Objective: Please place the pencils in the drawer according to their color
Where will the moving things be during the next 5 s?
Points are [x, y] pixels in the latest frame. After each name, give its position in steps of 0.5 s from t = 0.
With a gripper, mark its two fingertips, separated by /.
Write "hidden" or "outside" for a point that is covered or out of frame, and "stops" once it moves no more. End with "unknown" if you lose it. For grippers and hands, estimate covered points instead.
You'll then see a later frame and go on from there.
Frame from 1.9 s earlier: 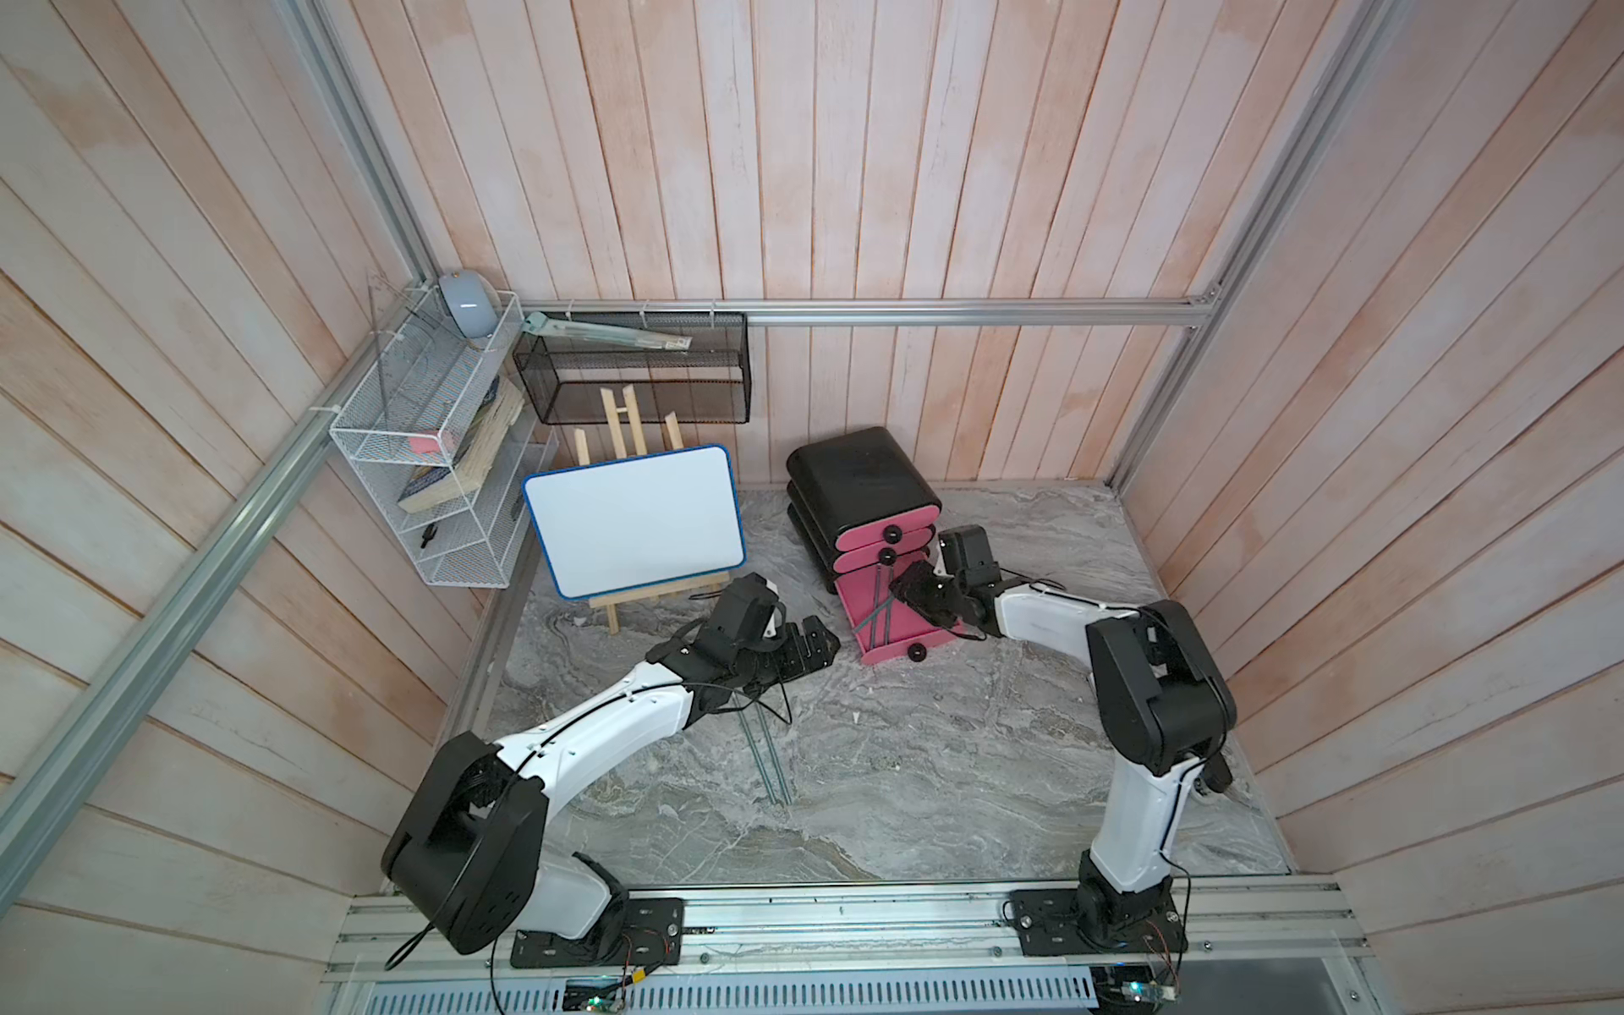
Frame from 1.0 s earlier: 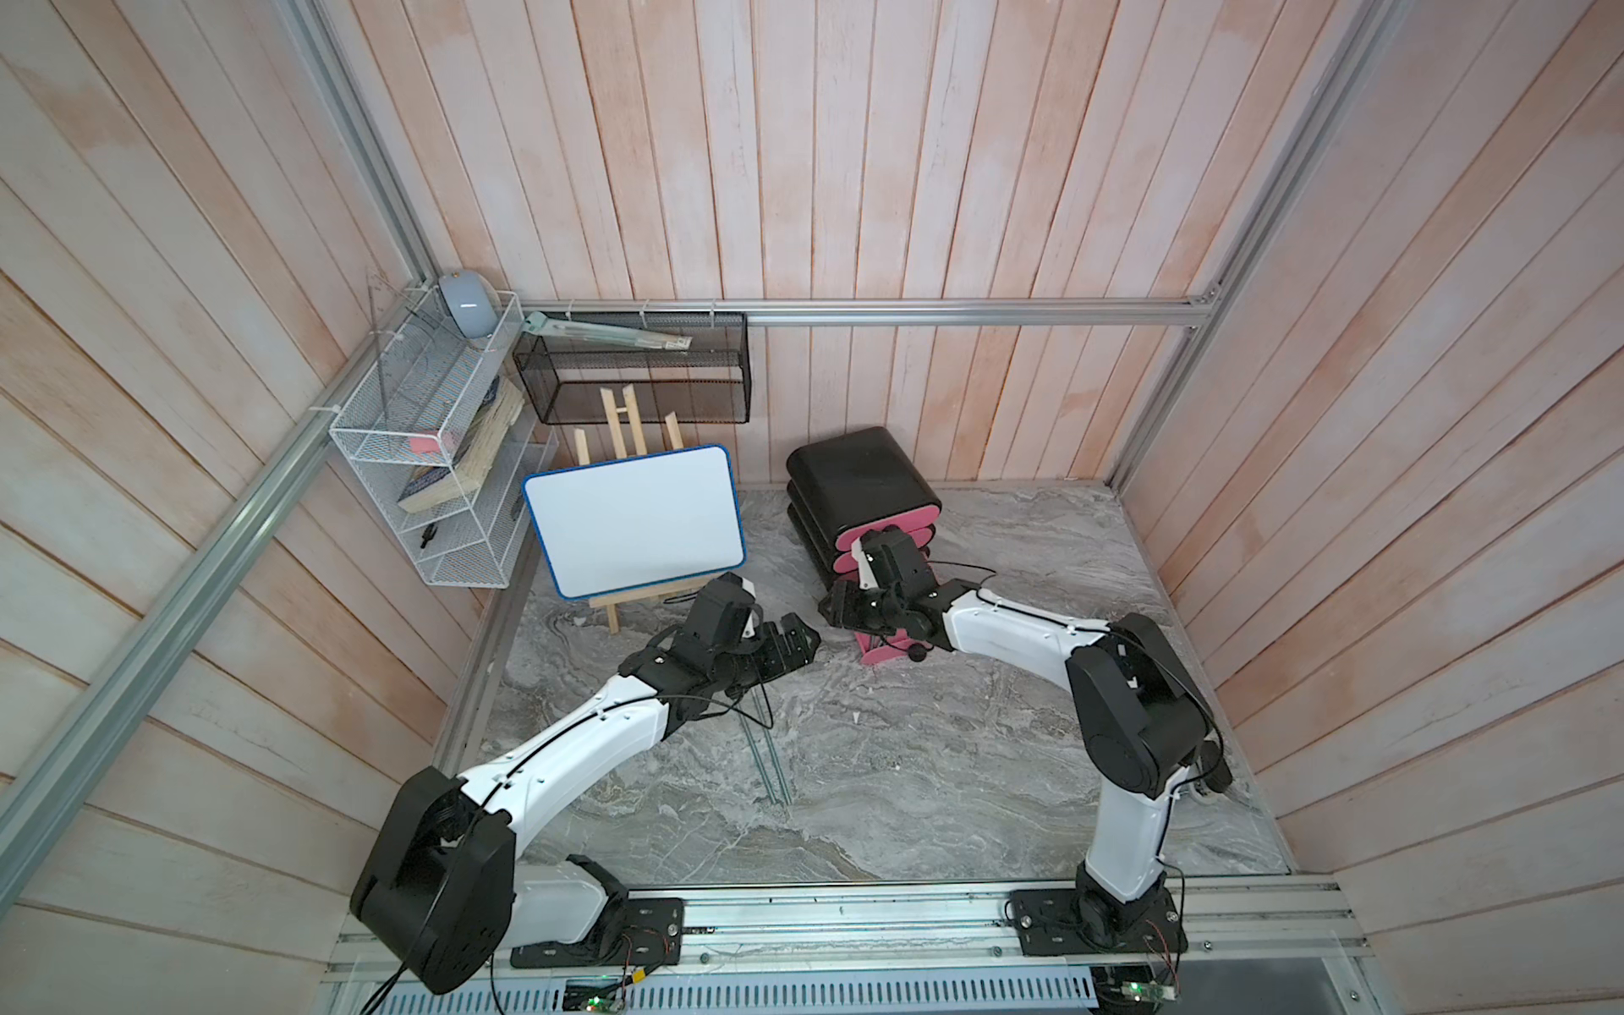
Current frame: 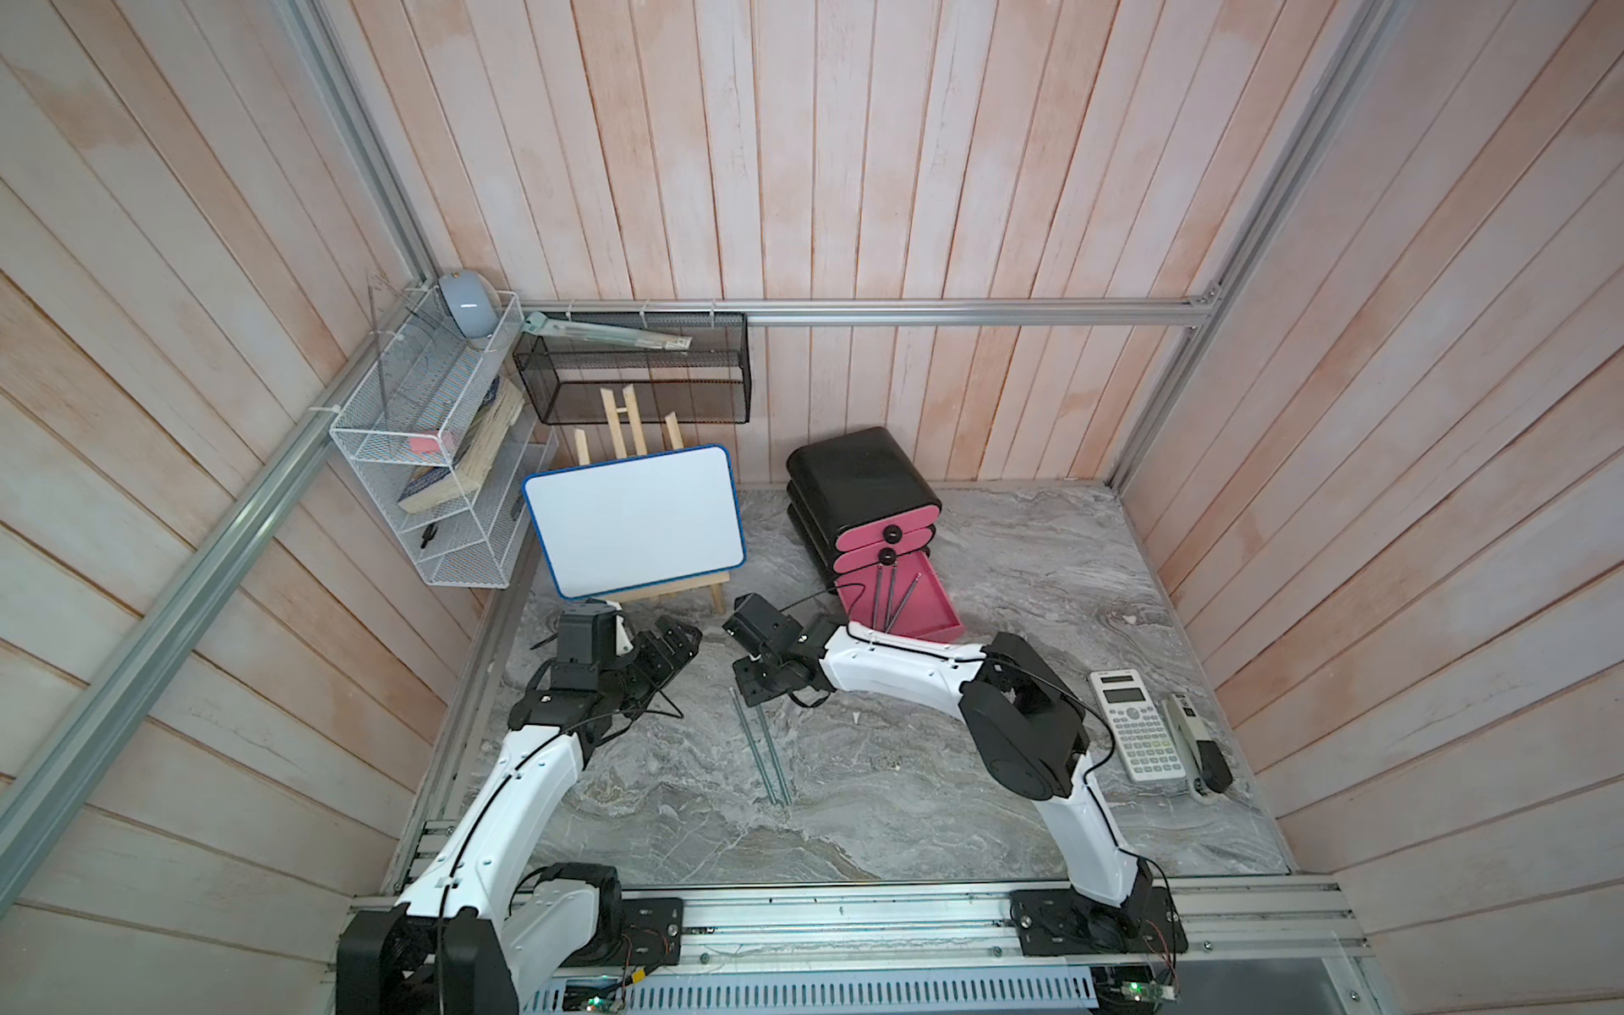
green pencil: [771, 751] [771, 751] [771, 751] [789, 743] [820, 736] [827, 703] [855, 650] [865, 629] [848, 637] stops
robot's left gripper: [660, 677]/[700, 634] [663, 685]/[702, 642] [662, 686]/[701, 643] [664, 685]/[702, 642] [685, 691]/[725, 651] [739, 696]/[784, 663] [763, 676]/[808, 645] [765, 674]/[812, 643] [765, 669]/[812, 639] [748, 662]/[794, 629] [747, 661]/[793, 629]
robot's right gripper: [742, 685]/[767, 675] [741, 690]/[762, 679] [740, 690]/[753, 683] [750, 688]/[752, 687] [789, 675]/[791, 674] [816, 628]/[819, 628] [883, 588]/[885, 588] [909, 566]/[913, 569] [863, 614]/[884, 626] [816, 636]/[837, 647] [814, 635]/[834, 649]

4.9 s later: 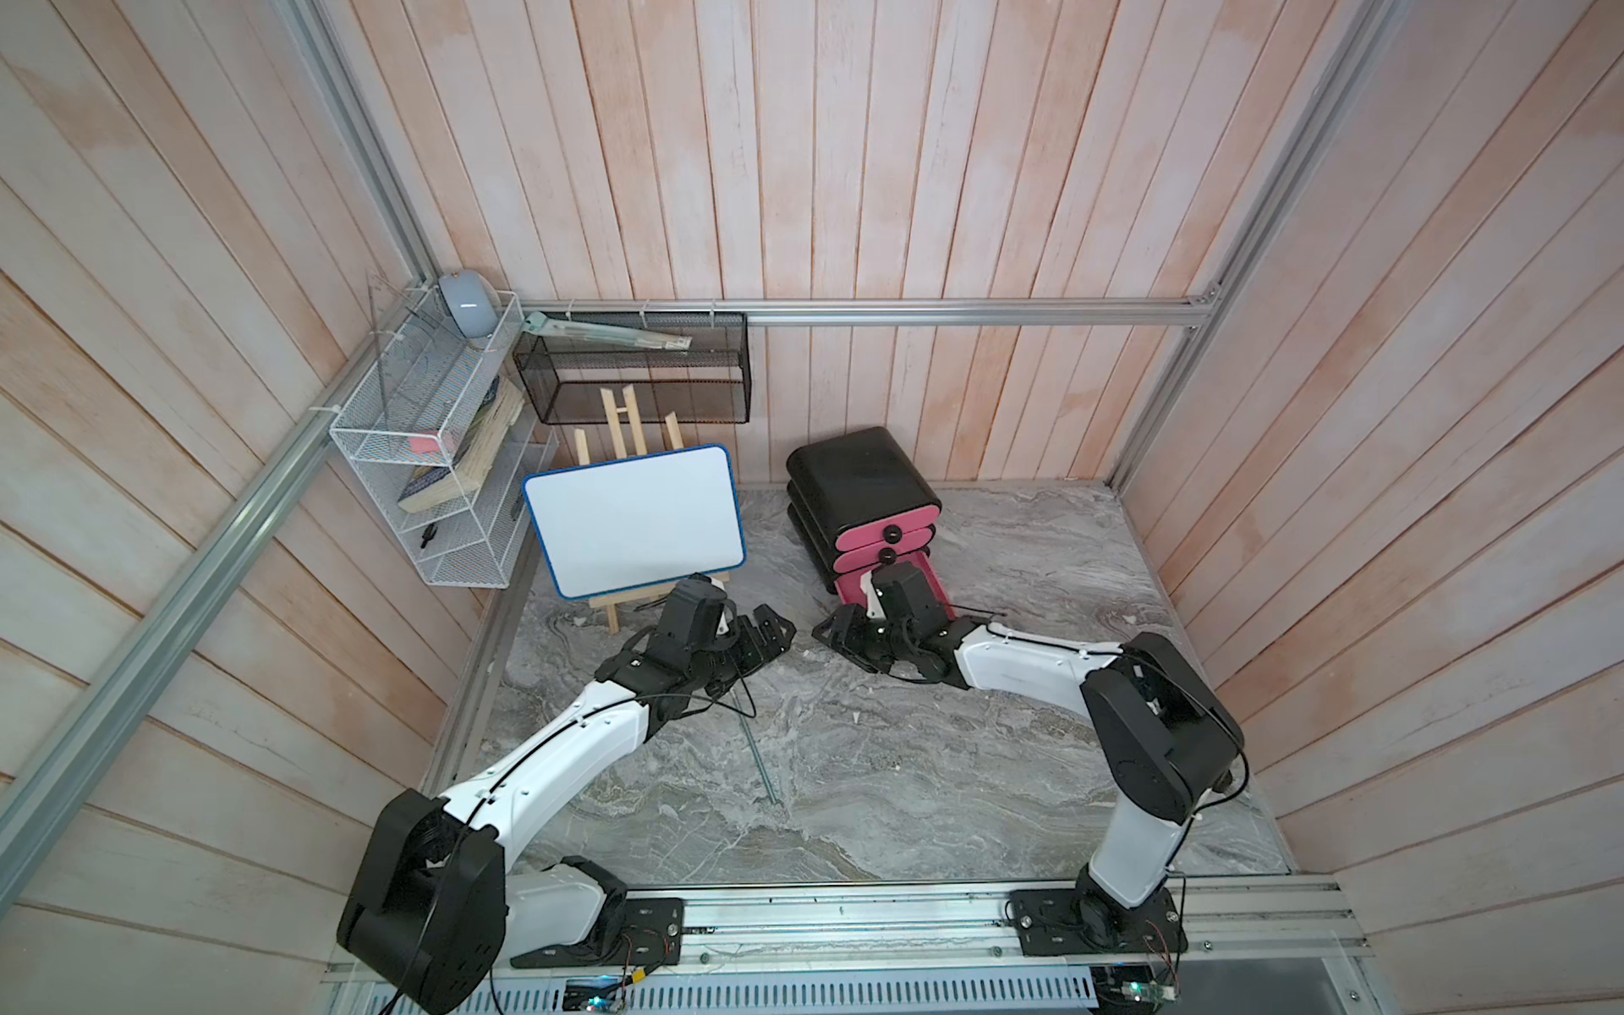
green pencil: [840, 637] [840, 637] [840, 637] [840, 637] [840, 637] [865, 627] [883, 615] [885, 607] stops
robot's right gripper: [813, 633]/[833, 646] [816, 638]/[834, 656] [820, 626]/[832, 647] [826, 633]/[829, 641] [830, 639]/[832, 644] [854, 623]/[856, 627] [872, 623]/[875, 627] [861, 613]/[879, 629] [874, 562]/[896, 575] [919, 578]/[942, 593] [905, 586]/[922, 598]

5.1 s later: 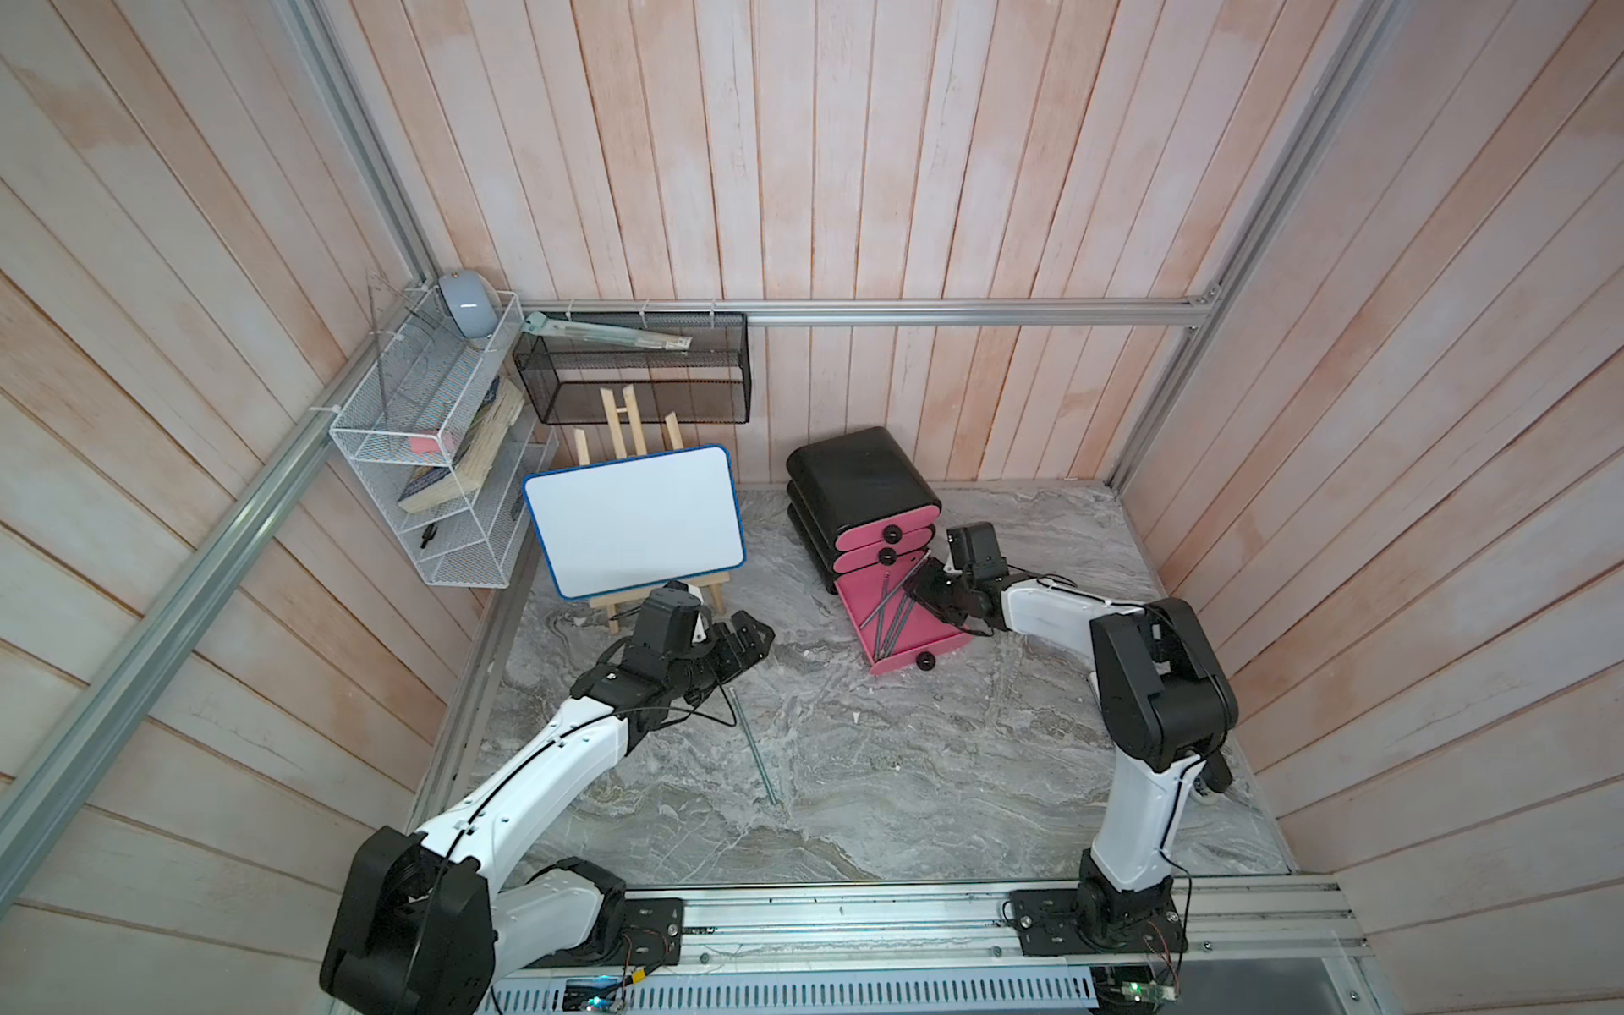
green pencil: [754, 746] [754, 746] [754, 746] [754, 746] [754, 746] [754, 746] [754, 746] [754, 746] [754, 746] [764, 743] [794, 719]
robot's left gripper: [726, 667]/[772, 634] [727, 668]/[773, 634] [728, 667]/[773, 634] [728, 666]/[774, 633] [727, 666]/[773, 633] [677, 676]/[719, 634] [641, 674]/[679, 627] [637, 673]/[673, 626] [636, 675]/[672, 628] [636, 676]/[672, 629] [655, 678]/[692, 634]
robot's right gripper: [904, 584]/[920, 596] [896, 577]/[909, 587] [901, 585]/[904, 588] [892, 586]/[908, 596] [897, 557]/[920, 571] [784, 628]/[810, 629] [723, 662]/[747, 654] [724, 688]/[744, 678] [725, 691]/[739, 683] [724, 694]/[728, 692] [771, 651]/[775, 651]

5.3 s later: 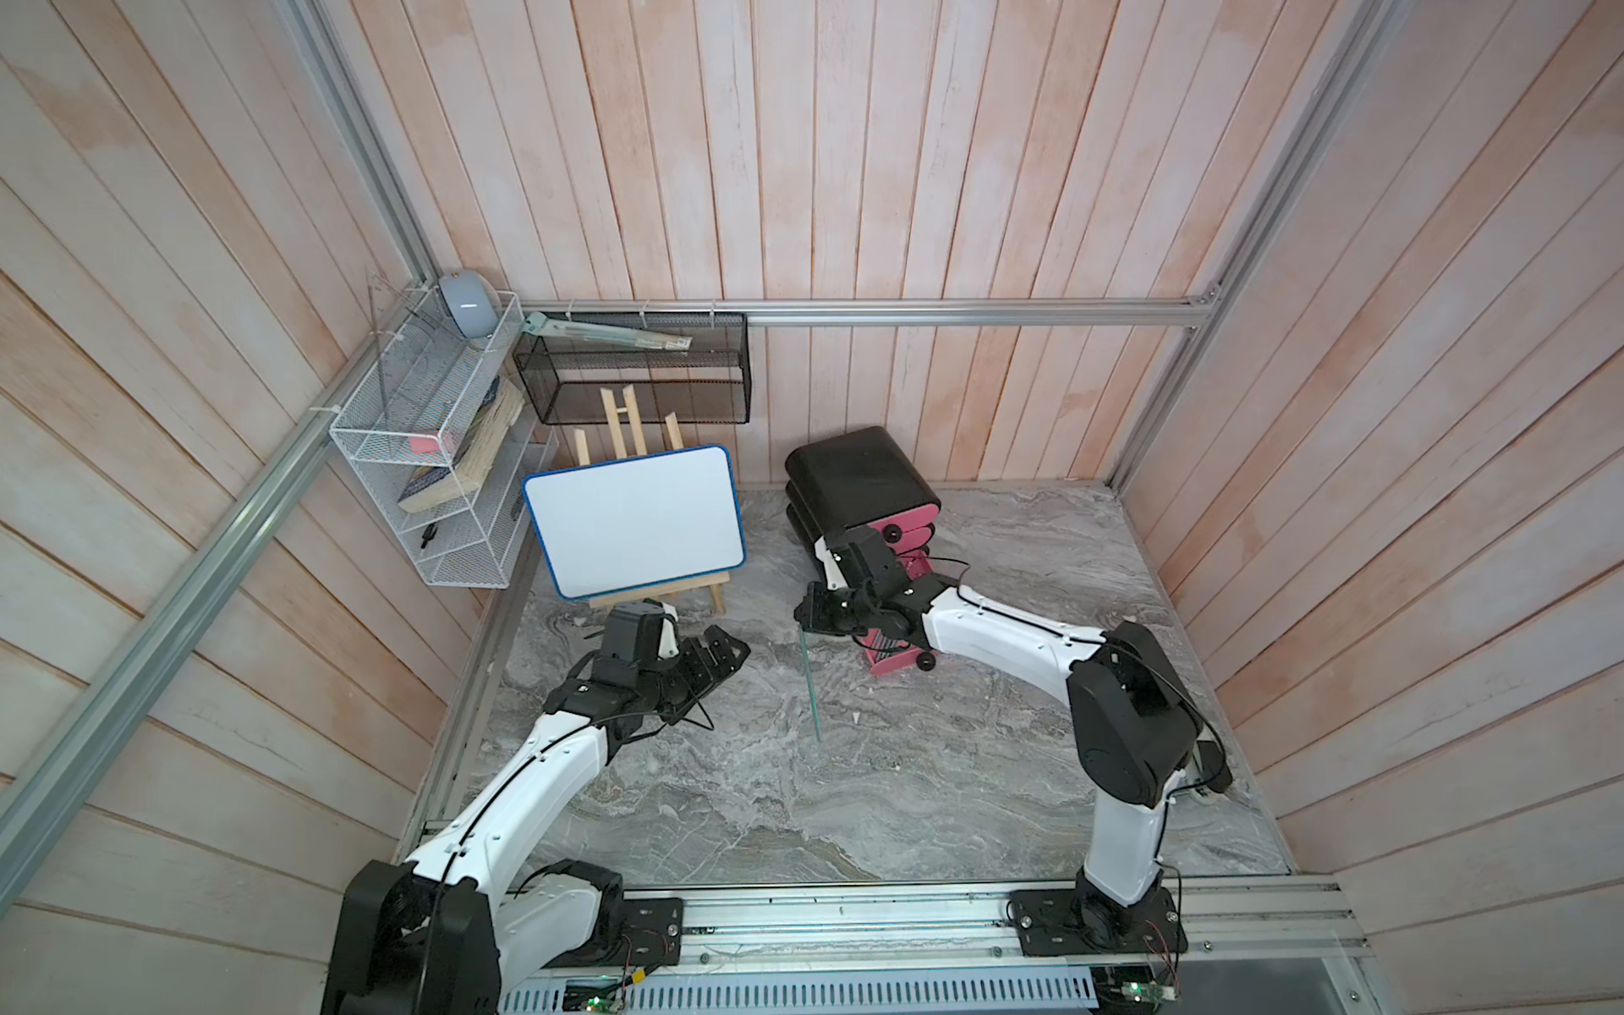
green pencil: [898, 612] [898, 612] [898, 612] [897, 615] [895, 619] [893, 619] [893, 619] [894, 614] [894, 600] [895, 587] [896, 577]
green pencil: [809, 685] [870, 641] [906, 614] [904, 616] [900, 620] [898, 622] [898, 622] [899, 616] [899, 603] [900, 589] [901, 580]
green pencil: [891, 612] [891, 612] [891, 612] [891, 615] [890, 619] [888, 619] [888, 619] [888, 614] [889, 600] [890, 587] [891, 577]
pink drawer with black knob: [901, 614] [901, 614] [901, 614] [901, 616] [901, 619] [901, 619] [901, 619] [901, 613] [901, 599] [901, 585] [900, 575]
robot's left gripper: [705, 687]/[748, 649] [761, 675]/[810, 646] [769, 673]/[818, 644] [770, 673]/[819, 644] [777, 652]/[825, 623] [778, 563]/[830, 538] [790, 518]/[844, 496] [787, 517]/[840, 497] [788, 517]/[841, 498] [795, 517]/[847, 498] [802, 519]/[853, 501]
robot's right gripper: [795, 614]/[799, 614] [894, 572]/[897, 574] [948, 556]/[951, 558] [939, 567]/[941, 569] [907, 563]/[928, 579] [934, 597]/[954, 614] [942, 670]/[950, 678] [934, 663]/[935, 664] [927, 631]/[928, 633] [950, 597]/[955, 605] [949, 581]/[959, 599]

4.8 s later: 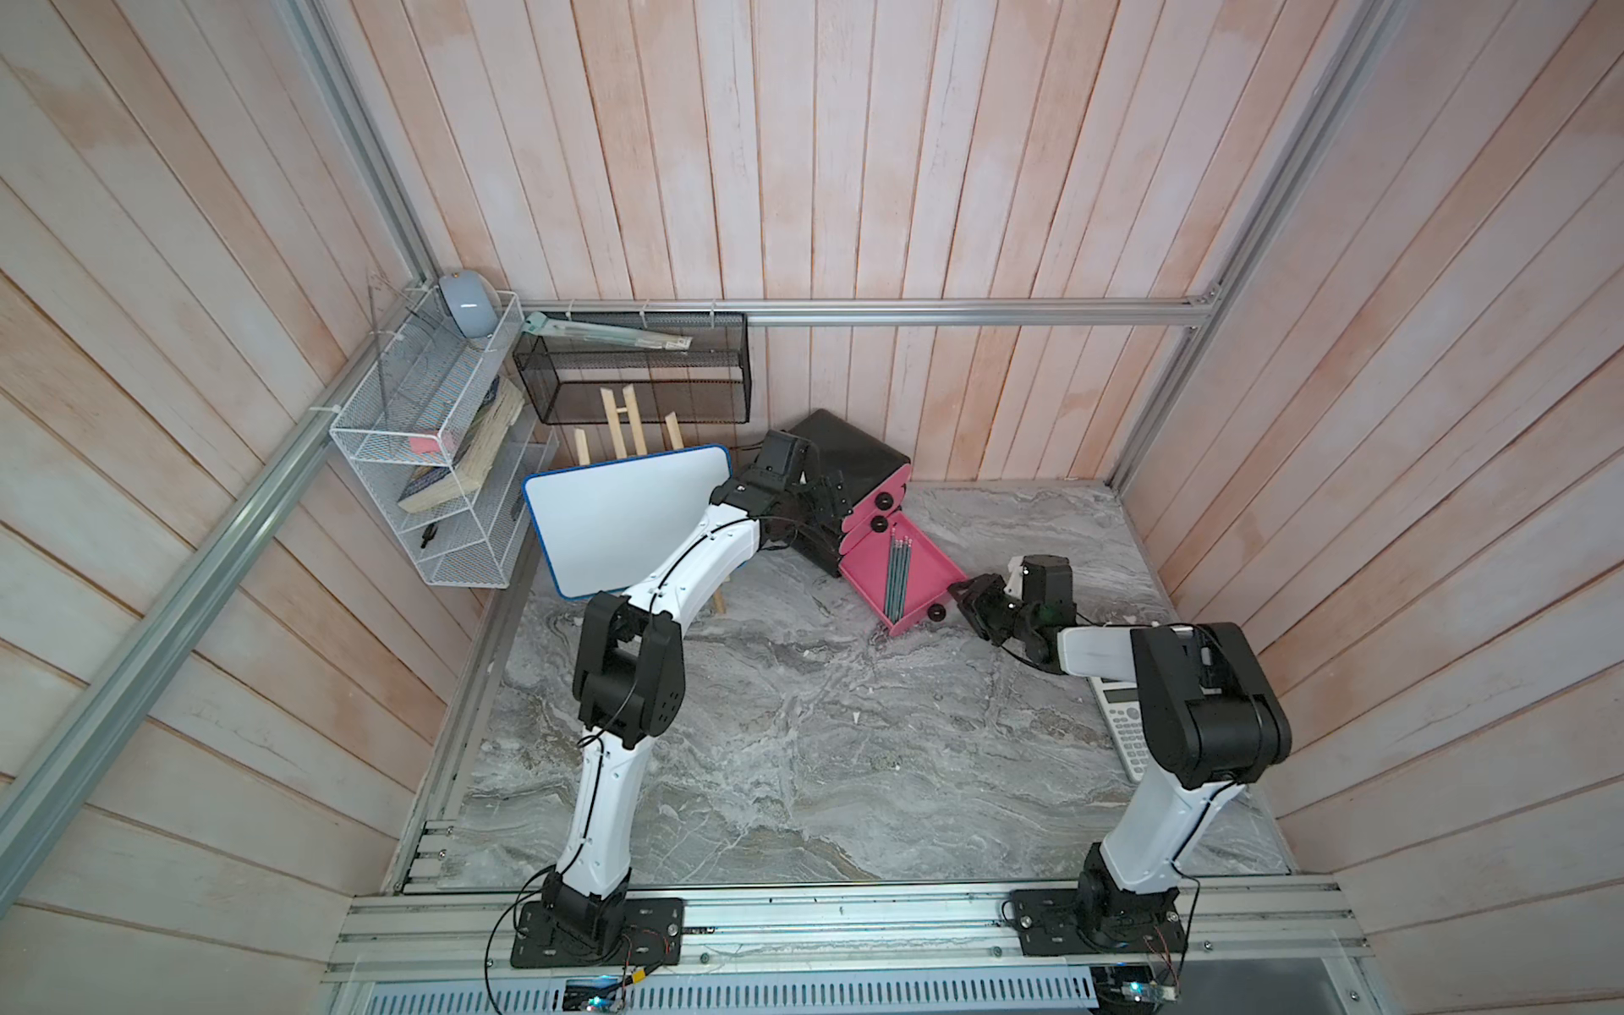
robot's left gripper: [798, 517]/[850, 499] [800, 540]/[853, 523] [799, 543]/[851, 526] [798, 543]/[850, 526] [799, 553]/[851, 536] [800, 552]/[851, 536] [799, 552]/[851, 536] stops
robot's right gripper: [949, 587]/[959, 604] [936, 567]/[946, 583] [931, 577]/[940, 588] [938, 573]/[942, 577] [921, 569]/[935, 583] [922, 568]/[926, 573] [929, 569]/[933, 574] [934, 569]/[937, 573] [939, 568]/[943, 572] stops

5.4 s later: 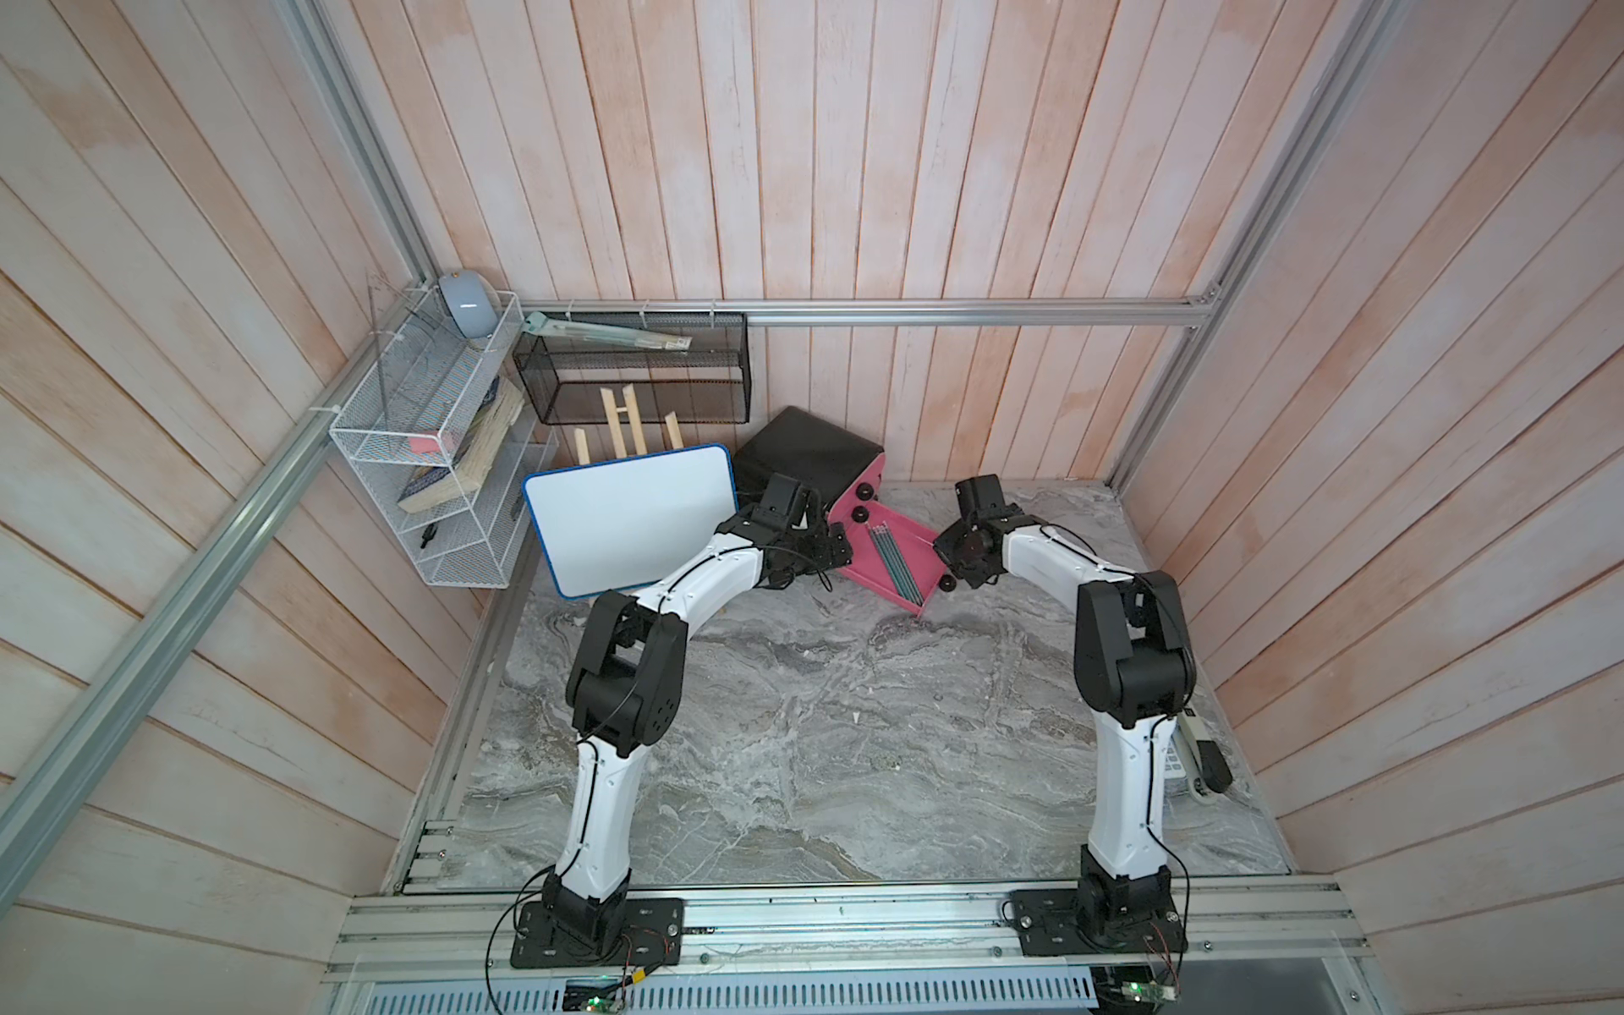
robot's left gripper: [801, 567]/[852, 551] [800, 571]/[851, 555] [801, 573]/[852, 557] [801, 566]/[852, 550] [801, 556]/[852, 538] [776, 482]/[829, 460] [761, 487]/[814, 465] [762, 484]/[815, 464] [773, 491]/[826, 473] stops
robot's right gripper: [948, 556]/[952, 560] [945, 549]/[948, 553] [940, 544]/[943, 547] [910, 534]/[921, 554] [928, 511]/[944, 540] [917, 543]/[939, 568] [893, 557]/[912, 575] [913, 576]/[916, 578] [919, 578]/[923, 581] stops

